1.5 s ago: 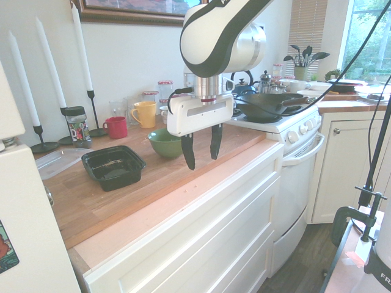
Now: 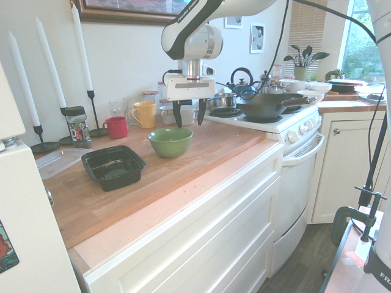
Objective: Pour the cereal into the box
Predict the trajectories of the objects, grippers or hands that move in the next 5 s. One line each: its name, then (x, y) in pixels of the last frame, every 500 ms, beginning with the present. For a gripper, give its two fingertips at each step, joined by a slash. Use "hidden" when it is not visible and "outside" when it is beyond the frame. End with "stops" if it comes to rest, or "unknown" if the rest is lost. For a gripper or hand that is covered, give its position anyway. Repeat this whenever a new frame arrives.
green bowl: (170, 142) (170, 142) (171, 142) (172, 141) (166, 136) (156, 115) (140, 108) (124, 112) (125, 119) (125, 126) (116, 128)
brown cereal pieces: hidden hidden hidden hidden hidden (151, 115) (140, 117) (124, 124) (123, 140) (122, 156) (115, 167)
gripper: (199, 123)/(180, 125) (199, 134)/(181, 137) (197, 141)/(182, 144) (190, 144)/(183, 146) (184, 135)/(182, 136) (178, 108)/(176, 108) (149, 96)/(148, 97) (134, 96)/(134, 98) (136, 105)/(136, 106) (130, 101)/(130, 103) (118, 101)/(118, 103)

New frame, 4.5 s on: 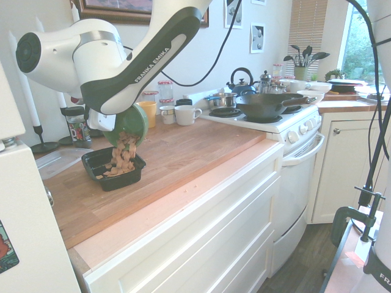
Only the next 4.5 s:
green bowl: (125, 126) (116, 128) (112, 130) (130, 130) (147, 130) (164, 129) (172, 134) (179, 136) (181, 134) (181, 134)
brown cereal pieces: (122, 156) (115, 167) stops
gripper: (130, 101)/(130, 103) (118, 101)/(118, 103) (116, 104)/(115, 105) (144, 87)/(143, 88) (163, 106)/(162, 106) (183, 131)/(182, 131) (189, 138)/(188, 138) (192, 139)/(191, 139) (198, 140)/(191, 139) (206, 120)/(192, 123)

